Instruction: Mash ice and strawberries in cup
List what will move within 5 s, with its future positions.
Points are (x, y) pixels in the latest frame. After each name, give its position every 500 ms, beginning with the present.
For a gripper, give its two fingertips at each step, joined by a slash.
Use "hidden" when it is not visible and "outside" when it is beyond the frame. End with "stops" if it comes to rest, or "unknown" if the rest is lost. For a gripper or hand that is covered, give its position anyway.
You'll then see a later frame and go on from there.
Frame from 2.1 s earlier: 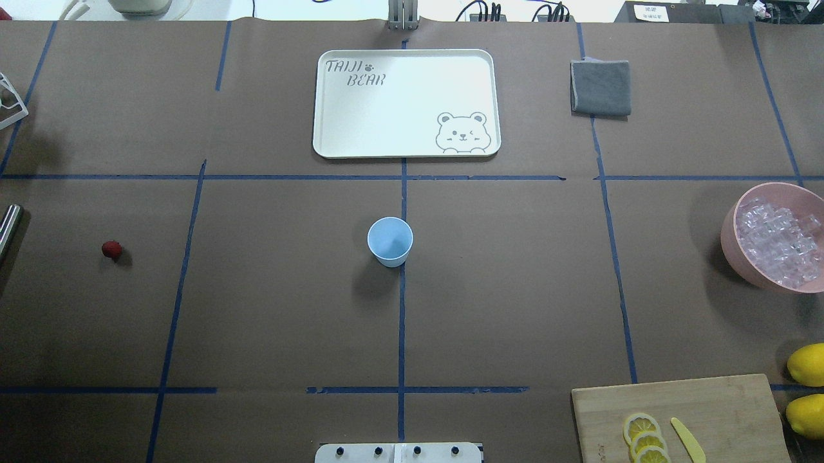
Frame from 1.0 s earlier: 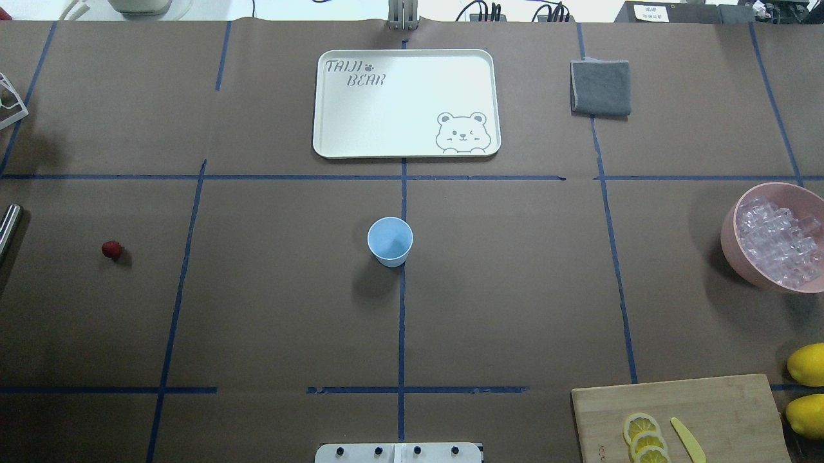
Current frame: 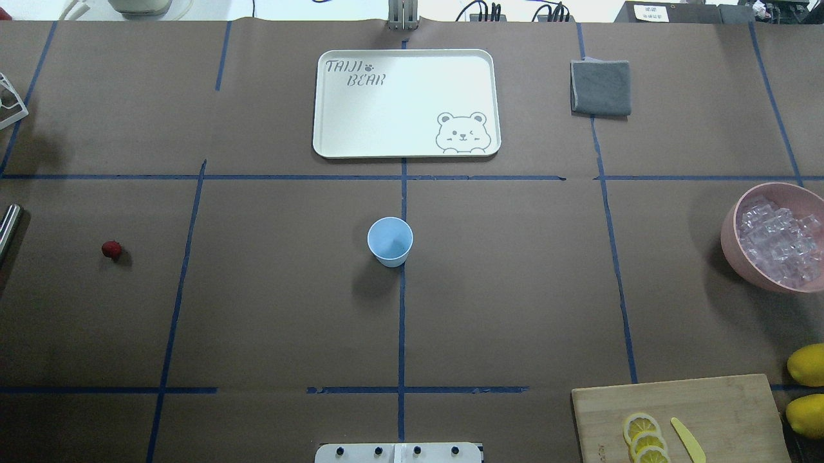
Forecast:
robot's right gripper: outside outside (812, 229)/outside (807, 239)/outside (807, 246)/outside (805, 254)/(823, 244) (801, 255)/(820, 245) (797, 250)/(815, 240) stops

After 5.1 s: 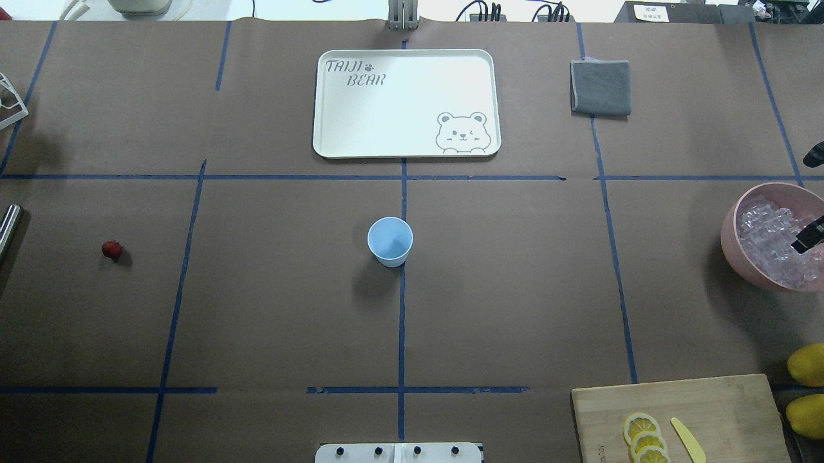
clear ice cube: (806, 244) (806, 244) (807, 244) (810, 241) hidden hidden (658, 156) (505, 189) (398, 214) (391, 225) (388, 233)
robot's right gripper: (796, 248)/(814, 238) (796, 249)/(815, 240) (796, 249)/(812, 240) (798, 244)/(807, 239) outside (797, 176)/(809, 171) (638, 144)/(651, 142) (478, 189)/(492, 188) (383, 221)/(396, 221) (383, 229)/(396, 229) (382, 229)/(394, 229)

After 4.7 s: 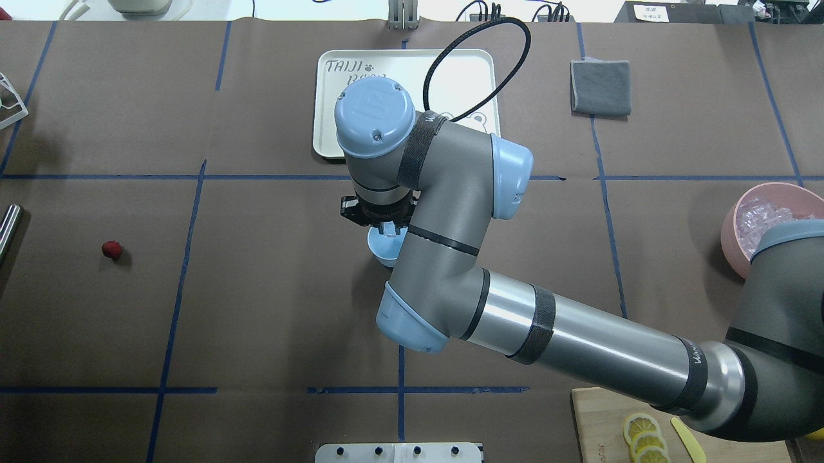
clear ice cube: (389, 229) (388, 236) (388, 244) stops
robot's right gripper: (384, 229)/(396, 229) (381, 228)/(394, 229) (372, 228)/(404, 228) (365, 225)/(410, 226) (372, 198)/(428, 200) (506, 179)/(567, 181) (665, 188)/(725, 183) (770, 212)/(822, 209) (788, 225)/outside (770, 240)/(818, 235) (766, 245)/(810, 240)

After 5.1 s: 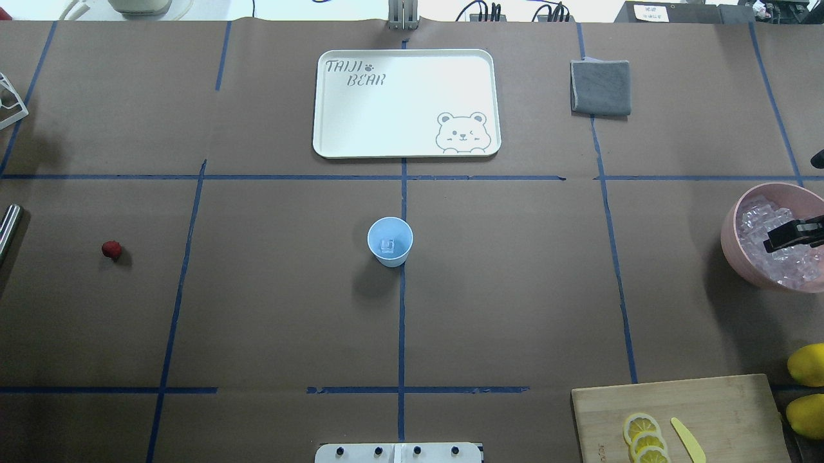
clear ice cube: (781, 256) (781, 256) (781, 256) (781, 256) (782, 256) (789, 251) (796, 247) (706, 215) (582, 176) (446, 217) (396, 228)
robot's right gripper: (767, 247)/(808, 242) (768, 250)/(799, 245) (768, 253)/(798, 247) (767, 256)/(798, 250) (767, 258)/(796, 253) (776, 257)/(787, 255) (788, 249)/(800, 247) (728, 200)/(740, 197) (569, 179)/(582, 178) (431, 221)/(445, 221) (392, 233)/(405, 232)

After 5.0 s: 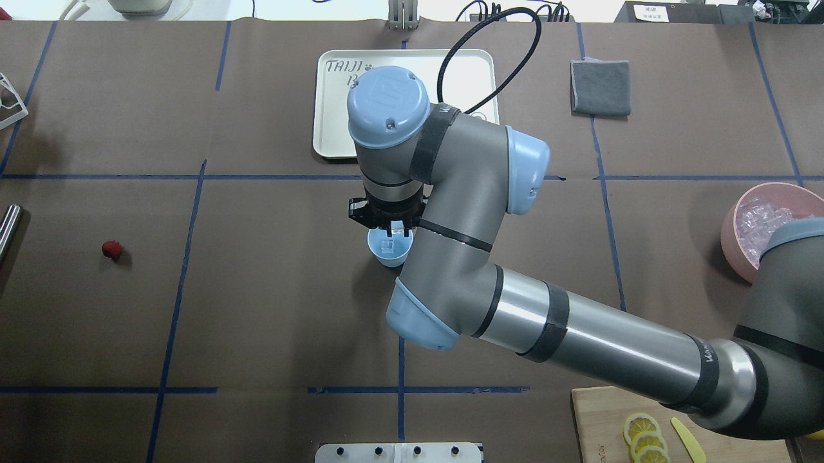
clear ice cube: (397, 228) (392, 237) (391, 242) stops
robot's right gripper: (393, 232)/(406, 232) (387, 241)/(399, 240) (384, 242)/(401, 241) (370, 240)/(413, 239) (372, 213)/(427, 214) (484, 183)/(542, 183) (652, 163)/(711, 157) (757, 179)/(812, 169) (780, 196)/outside (775, 202)/(819, 192) (761, 218)/(804, 206)

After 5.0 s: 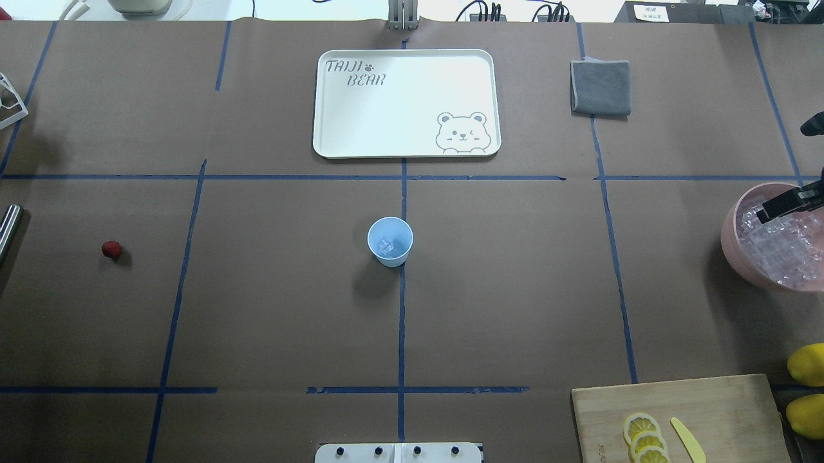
clear ice cube: (775, 232) (775, 232) (775, 232) (775, 232) (775, 232) (776, 231) (781, 225) (790, 207) (708, 170) (600, 182) (488, 211)
robot's right gripper: (761, 217)/(804, 206) (762, 225)/(800, 215) (758, 230)/(792, 221) (761, 233)/(794, 224) (762, 234)/(795, 225) (769, 234)/(787, 230) (776, 231)/(788, 228) (787, 211)/(800, 207) (710, 164)/(724, 161) (553, 190)/(568, 189) (431, 228)/(446, 228)

